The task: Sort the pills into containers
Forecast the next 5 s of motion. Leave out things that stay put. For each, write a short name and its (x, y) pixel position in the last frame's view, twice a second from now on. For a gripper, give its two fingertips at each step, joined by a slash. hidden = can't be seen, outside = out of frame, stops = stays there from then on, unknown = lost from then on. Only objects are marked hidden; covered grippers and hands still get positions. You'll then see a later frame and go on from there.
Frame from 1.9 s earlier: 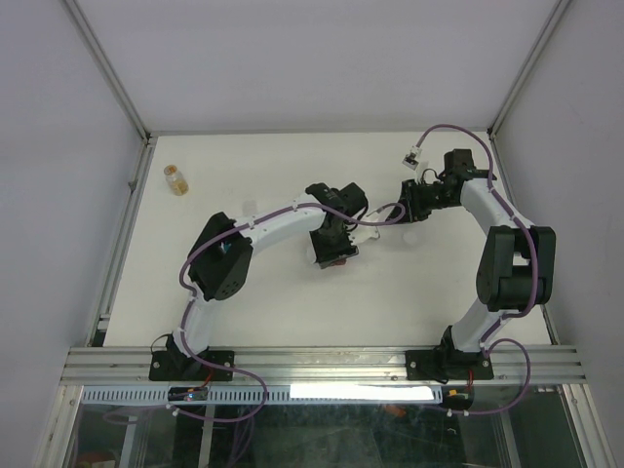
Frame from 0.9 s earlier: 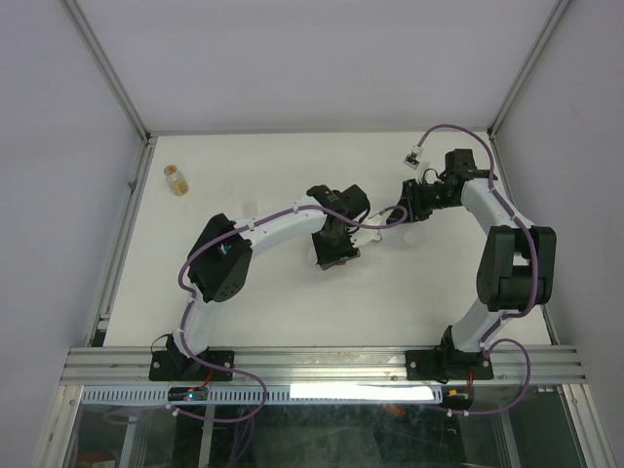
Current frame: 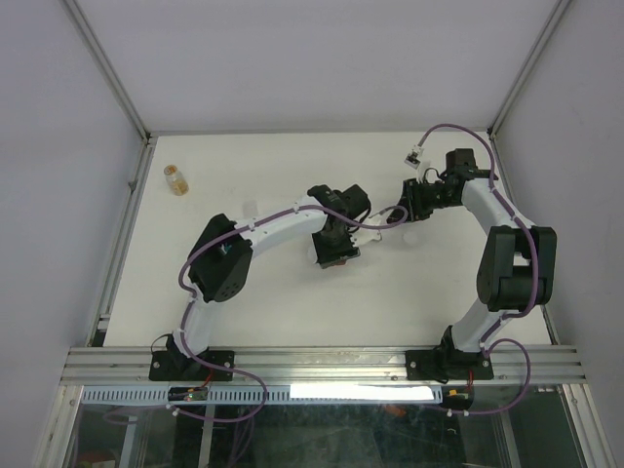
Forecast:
white pill bottle: (324, 252) (321, 250) (320, 250) (321, 250) (322, 251) (322, 252) (319, 253) (319, 248) (320, 250) (319, 260) (326, 280)
robot's left gripper: (321, 253)/(325, 268) (318, 252)/(322, 267) (316, 249)/(321, 265) (318, 251)/(322, 267) (319, 250)/(323, 266) (318, 251)/(322, 267) (315, 252)/(319, 268) (316, 250)/(320, 266) (327, 232)/(333, 251) (334, 248)/(335, 274) (347, 281)/(342, 306)

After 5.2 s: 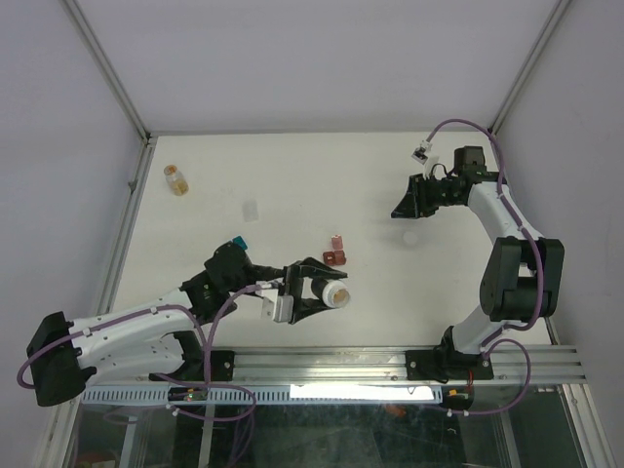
white pill bottle: (331, 292) (331, 280) (330, 290) (333, 282) (337, 272) (336, 264) (320, 257) (322, 254) stops
robot's left gripper: (347, 279)/(343, 303) (341, 264)/(340, 285) (340, 273)/(338, 294) (354, 289)/(349, 306) (349, 277)/(347, 296) (334, 253)/(338, 273) (314, 255)/(319, 271) (320, 252)/(324, 267) stops

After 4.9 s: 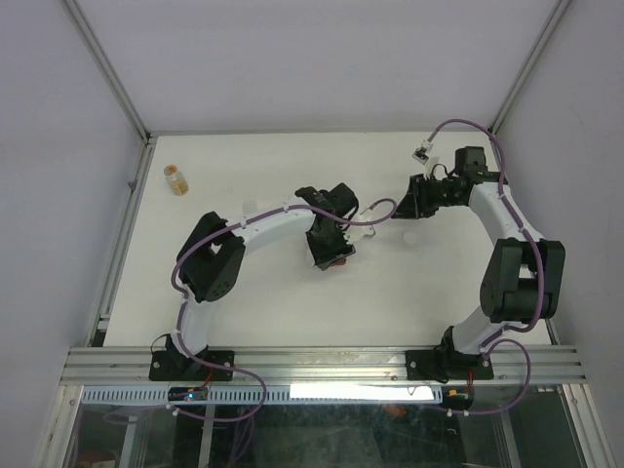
white pill bottle: (324, 251) (324, 251) (325, 251) (325, 252) (321, 253) (319, 254) (315, 256) (310, 256) stops
red pill box: (335, 254) (335, 254) (335, 254) (334, 254) (331, 254) hidden hidden hidden hidden hidden (317, 257)
robot's left gripper: (319, 255)/(325, 269) (321, 254)/(327, 269) (320, 254)/(326, 268) (320, 255)/(325, 270) (315, 253)/(320, 269) (311, 255)/(317, 270) (307, 257)/(312, 272) (302, 256)/(307, 272) stops

